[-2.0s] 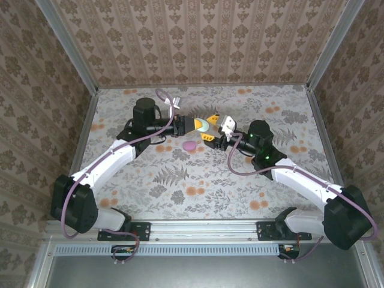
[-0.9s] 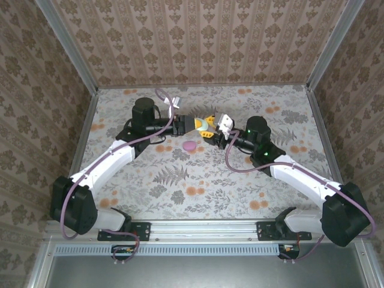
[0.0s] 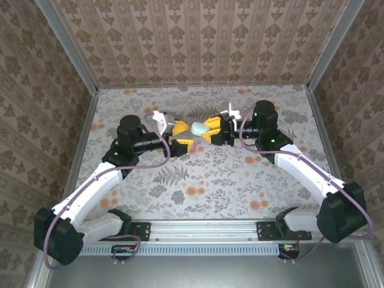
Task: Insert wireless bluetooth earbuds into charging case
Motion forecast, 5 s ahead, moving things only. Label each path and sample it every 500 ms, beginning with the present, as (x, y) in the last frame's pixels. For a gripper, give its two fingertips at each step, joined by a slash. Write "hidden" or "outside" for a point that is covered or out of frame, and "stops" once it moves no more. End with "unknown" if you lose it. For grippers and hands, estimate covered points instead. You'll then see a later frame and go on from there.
mint green charging case: (200, 129) (200, 130) (200, 130) (200, 130) (200, 129) (200, 129) (200, 129) (201, 129) (202, 127) (200, 124) (199, 121)
robot's left gripper: (189, 127)/(194, 140) (193, 127)/(197, 140) (195, 127)/(198, 138) (196, 127)/(199, 137) (197, 126)/(200, 136) (198, 127)/(200, 135) (198, 127)/(201, 136) (198, 128)/(200, 136) (198, 126)/(201, 133) (196, 121)/(200, 127) (195, 119)/(199, 126)
robot's right gripper: (203, 135)/(203, 127) (203, 135)/(203, 128) (203, 135)/(203, 128) (203, 136)/(203, 128) (202, 136)/(202, 128) (203, 136)/(203, 127) (203, 136)/(203, 128) (203, 137)/(203, 128) (202, 136)/(205, 121) (204, 125)/(209, 118) (205, 125)/(210, 122)

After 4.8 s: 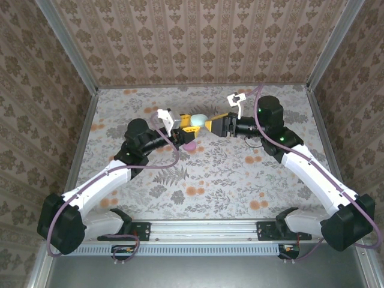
robot's right gripper: (205, 124)/(210, 120) (205, 124)/(210, 121) (203, 123)/(208, 120) (203, 120)/(209, 117) (205, 124)/(211, 116) (205, 125)/(210, 118) (204, 124)/(210, 118) (205, 120)/(211, 114) (205, 113)/(212, 109) (208, 110)/(215, 108) (229, 109)/(236, 111)

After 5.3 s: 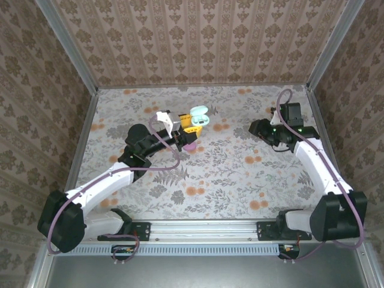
robot's right gripper: (248, 128)/(256, 133) (258, 146)/(266, 151) (257, 151)/(264, 157) (248, 143)/(254, 146) (246, 145)/(252, 148) (248, 146)/(252, 148) (239, 152)/(243, 153) (217, 150)/(220, 152) (213, 145)/(215, 147) (215, 149)/(218, 150) (221, 168)/(225, 167)

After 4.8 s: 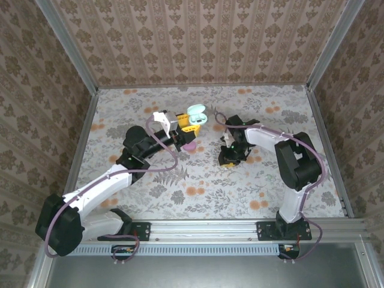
mint green charging case: (197, 115) (196, 116) (196, 117) (196, 117) (196, 117) (196, 118) (196, 118) (195, 117) (195, 117) (193, 118) (194, 125)
robot's left gripper: (194, 117)/(199, 124) (193, 119)/(198, 125) (193, 119)/(197, 126) (193, 120)/(197, 126) (193, 120)/(197, 126) (193, 120)/(197, 126) (193, 120)/(197, 126) (193, 120)/(197, 126) (193, 120)/(197, 126) (190, 120)/(194, 126) (191, 128)/(195, 134)
robot's right gripper: (220, 165)/(224, 165) (222, 171)/(227, 169) (222, 167)/(232, 165) (221, 169)/(228, 169) (220, 171)/(227, 171) (221, 172)/(228, 172) (223, 170)/(229, 170) (224, 169)/(229, 169) (222, 169)/(227, 168) (213, 155)/(217, 154) (209, 139)/(212, 137)

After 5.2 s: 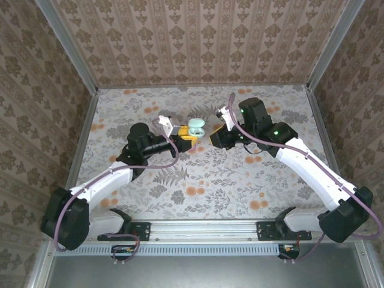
mint green earbud: hidden (205, 137) (202, 135) (202, 134) (202, 132) (201, 131) (201, 129) (201, 128) stops
robot's right gripper: (207, 137)/(210, 134) (203, 135)/(205, 132) (202, 132)/(204, 128) (202, 131)/(204, 127) (201, 130)/(204, 126) (201, 129)/(203, 125) (200, 130)/(203, 124) (201, 129)/(206, 122) (205, 122)/(210, 119) (254, 139)/(262, 145) (268, 169)/(274, 177)

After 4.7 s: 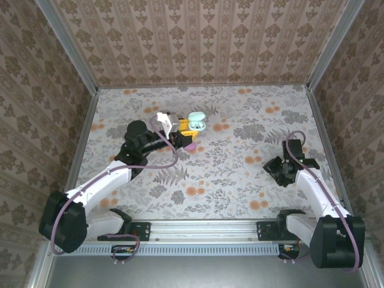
robot's right gripper: (265, 167)/(272, 175) (266, 172)/(273, 179) (263, 170)/(269, 175) (260, 171)/(266, 176) (250, 168)/(256, 170) (237, 166)/(244, 166) (243, 165)/(253, 167) (242, 167)/(251, 169) (244, 171)/(253, 173) (245, 171)/(255, 173) (248, 171)/(257, 172)

